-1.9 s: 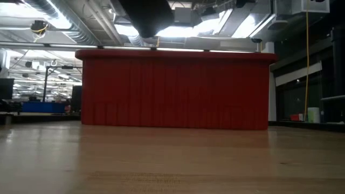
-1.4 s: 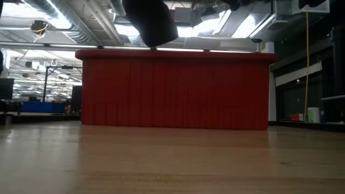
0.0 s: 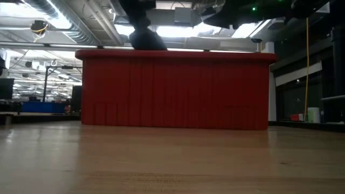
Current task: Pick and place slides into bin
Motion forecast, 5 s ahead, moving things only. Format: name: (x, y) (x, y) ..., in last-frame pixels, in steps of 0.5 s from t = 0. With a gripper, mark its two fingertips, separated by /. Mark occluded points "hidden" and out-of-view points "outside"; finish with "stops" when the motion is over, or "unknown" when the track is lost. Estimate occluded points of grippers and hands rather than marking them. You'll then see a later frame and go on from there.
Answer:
robot's left gripper: (148, 35)/(148, 35) (141, 55)/(141, 55) (135, 70)/(135, 70) (136, 80)/(136, 80) (138, 90)/(138, 90) (138, 93)/(138, 93) (138, 97)/(138, 97) (139, 97)/(139, 97) (138, 99)/(138, 99) (141, 100)/(142, 102) (141, 94)/(142, 98)
robot's right gripper: (202, 20)/(203, 21) (204, 24)/(204, 25) (204, 25)/(204, 25) (204, 26)/(204, 26) (204, 26)/(204, 27) (204, 30)/(204, 30) stops

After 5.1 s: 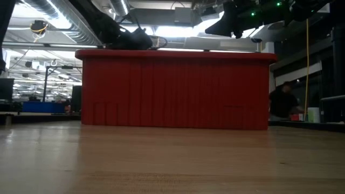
robot's left gripper: (141, 93)/(141, 96) (141, 65)/(142, 68) (138, 28)/(140, 28) (139, 8)/(139, 8) (138, 10)/(138, 10) outside (90, 12)/(90, 12) (92, 37)/(92, 37) (93, 49)/(93, 49) (91, 54)/(91, 54) (91, 54)/(91, 54)
robot's right gripper: (204, 30)/(204, 30) (204, 30)/(204, 30) (206, 18)/(206, 18) (218, 1)/(218, 1) outside outside outside outside outside outside (274, 5)/(273, 6)

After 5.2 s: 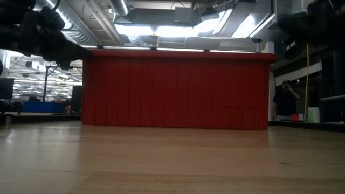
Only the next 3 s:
robot's right gripper: (276, 18)/(275, 19) (277, 44)/(276, 44) (280, 37)/(279, 37) stops

